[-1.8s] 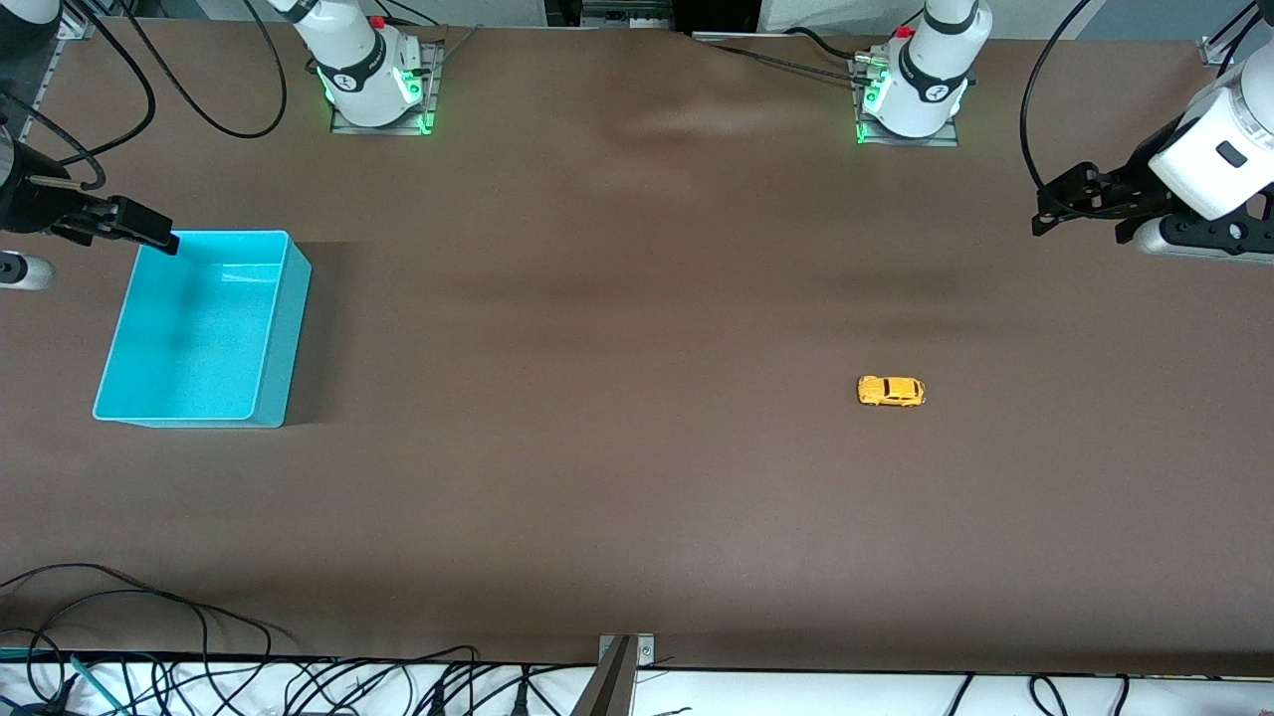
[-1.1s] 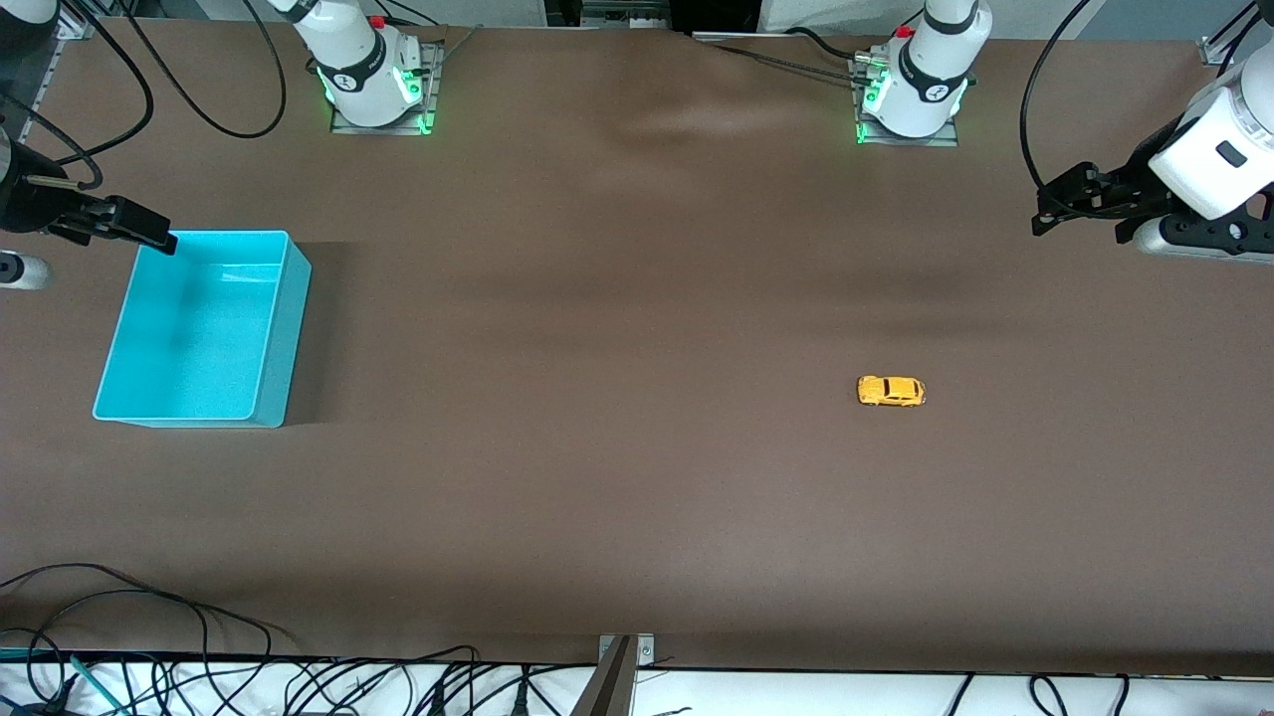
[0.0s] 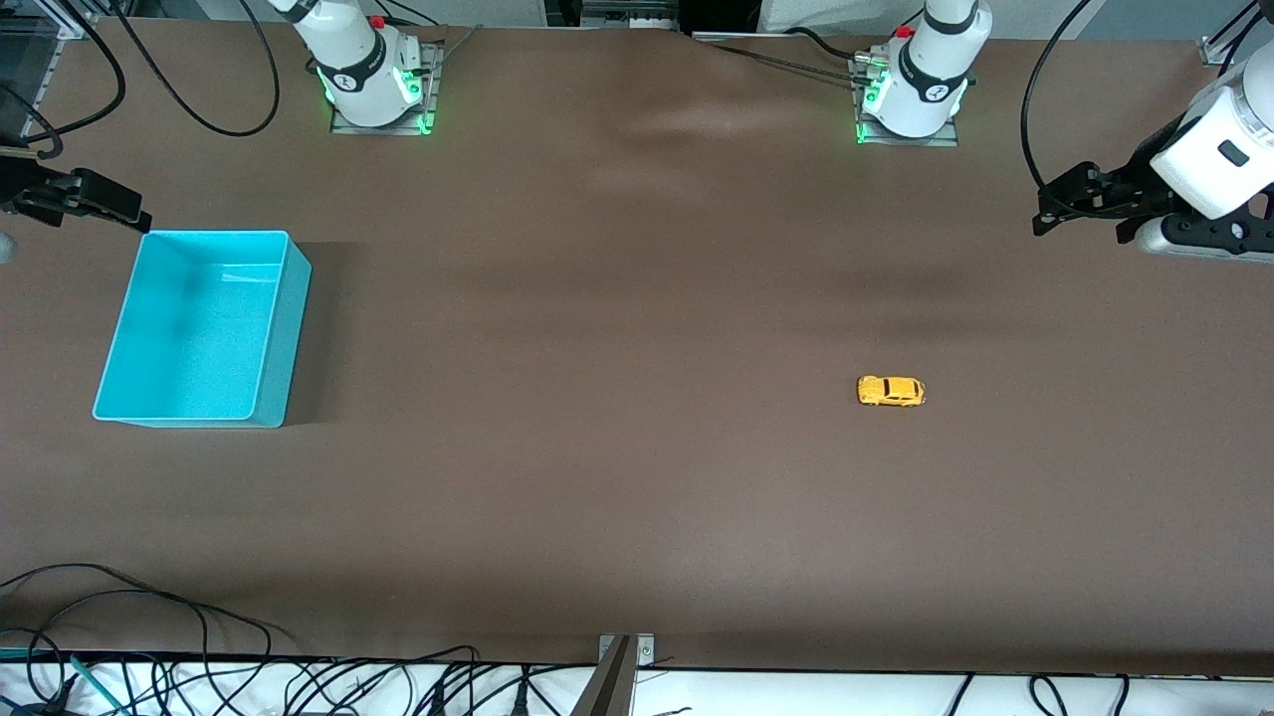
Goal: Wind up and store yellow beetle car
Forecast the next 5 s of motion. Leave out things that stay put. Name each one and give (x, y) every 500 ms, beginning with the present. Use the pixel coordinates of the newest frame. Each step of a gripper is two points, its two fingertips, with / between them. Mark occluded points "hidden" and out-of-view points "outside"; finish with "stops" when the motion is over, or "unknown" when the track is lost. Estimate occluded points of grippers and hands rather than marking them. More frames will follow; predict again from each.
robot's left gripper: (1039, 227)/(1115, 234) (1040, 227)/(1116, 234) (1058, 231)/(1138, 235) (1058, 231)/(1138, 235) (1056, 230)/(1136, 234) (1052, 226)/(1132, 231) (1044, 219)/(1122, 242) (1004, 253)/(1060, 300) (965, 308)/(997, 365) (929, 343)/(946, 397) (895, 347)/(904, 397)

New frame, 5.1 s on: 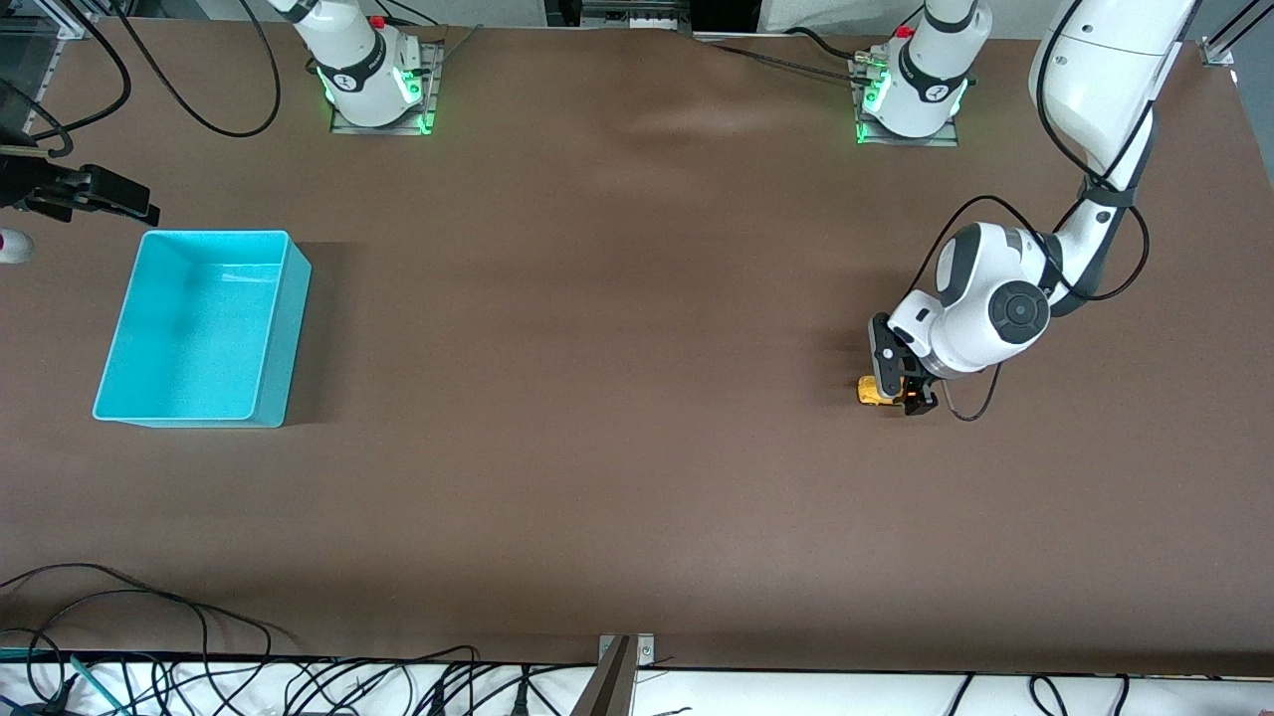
yellow beetle toy car: (892, 392) (892, 392) (889, 388) (888, 386) (889, 386) (900, 386) (947, 388) (989, 388) (969, 387) (949, 387) (929, 386)
robot's left gripper: (891, 349)/(899, 399) (891, 356)/(898, 406) (889, 363)/(895, 402) (890, 371)/(893, 395) (891, 371)/(894, 395) (902, 372)/(905, 396) (949, 373)/(953, 397) (992, 375)/(995, 399) (1005, 376)/(1008, 400) (1008, 376)/(1011, 400) (1015, 367)/(1020, 416)

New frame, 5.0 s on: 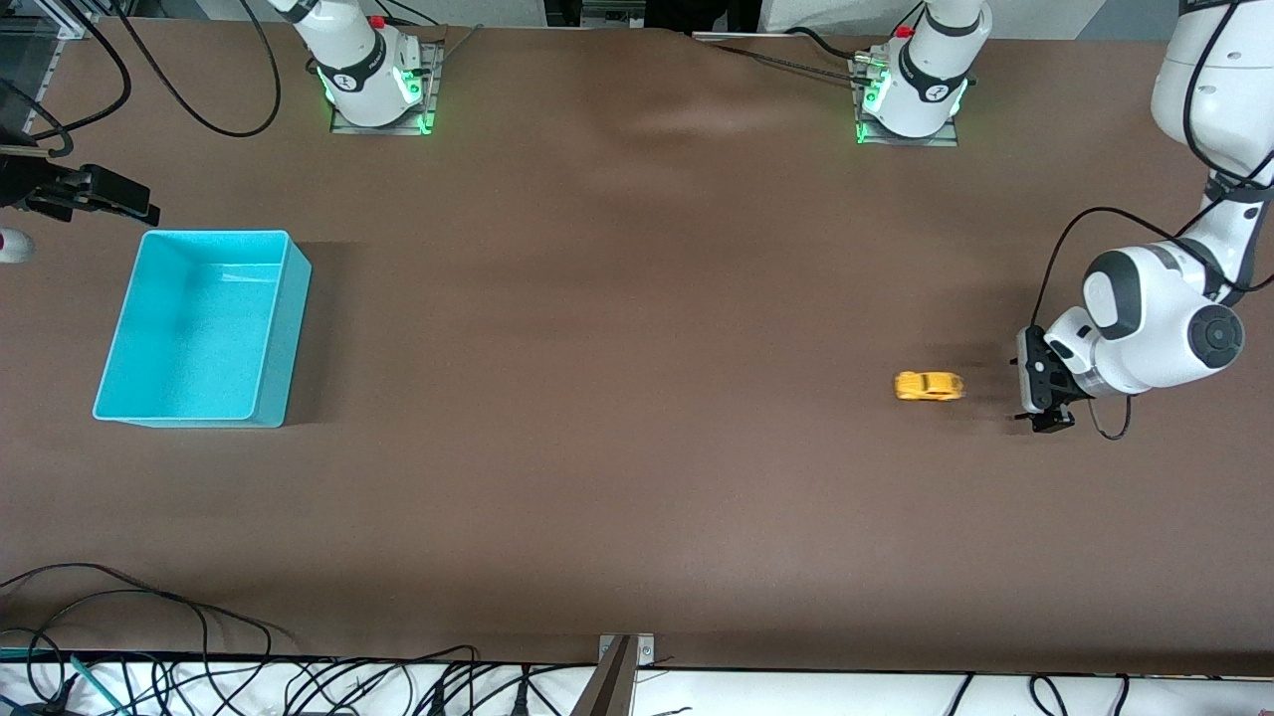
yellow beetle toy car: (928, 386) (688, 389) (449, 392) (336, 394) (336, 394) (336, 394) (336, 394) (336, 394) (336, 394) (336, 392) (307, 357)
robot's left gripper: (1017, 366)/(1022, 416) (1044, 344)/(1053, 399) (1083, 318)/(1100, 378) (1109, 304)/(1136, 366) (1104, 280)/(1155, 334) (1061, 248)/(1139, 277) (1061, 235)/(1141, 249) (1049, 230)/(1128, 244) stops
robot's right gripper: (73, 214)/(152, 218) (73, 214)/(152, 218) (70, 214)/(149, 218) (93, 254)/(170, 248) (177, 349)/(237, 312) (263, 390)/(293, 338) (305, 405)/(321, 353) (318, 415)/(333, 365) (329, 408)/(338, 375) (331, 402)/(336, 381) (299, 368)/(307, 345)

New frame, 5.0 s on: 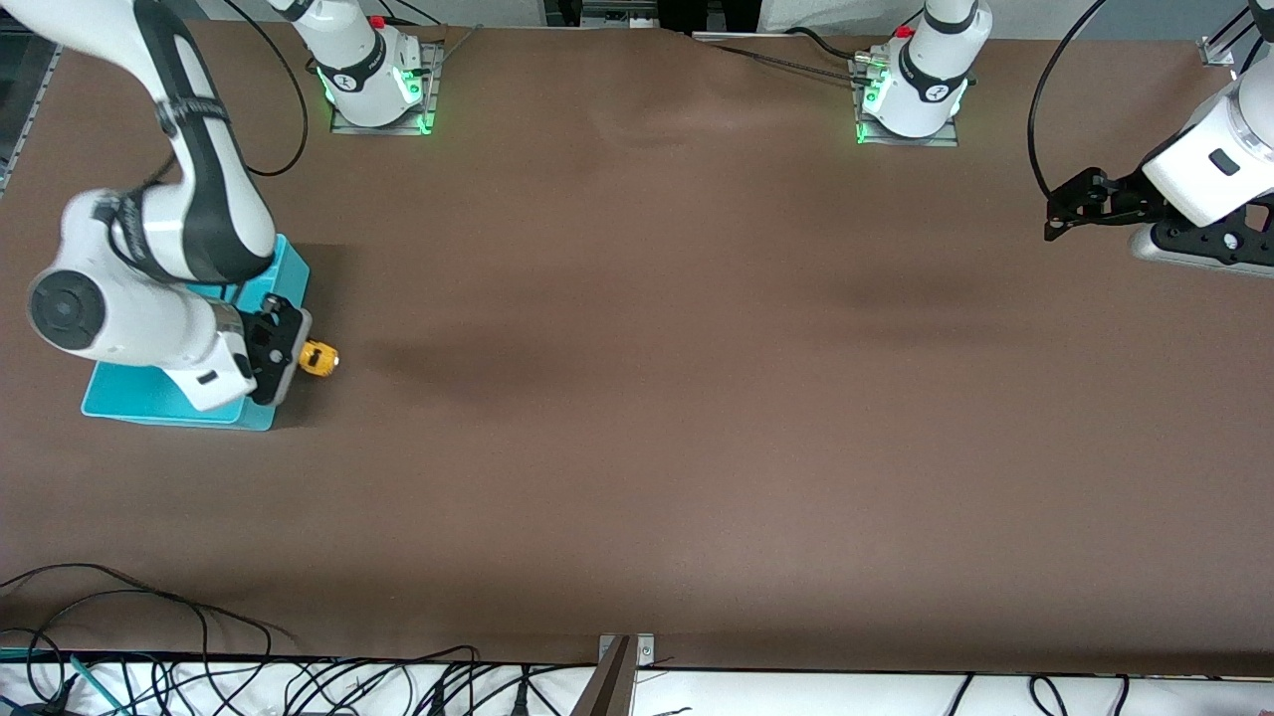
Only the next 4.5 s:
yellow beetle toy car: (305, 354) (226, 329) (203, 333) (209, 329) (216, 328) stops
robot's right gripper: (292, 361)/(301, 338) (195, 332)/(206, 309) (200, 345)/(213, 325) (199, 336)/(209, 317) (206, 336)/(217, 317) (182, 357)/(209, 313) (104, 331)/(154, 290) (85, 264)/(156, 248) (82, 218)/(158, 217) (80, 214)/(157, 215)

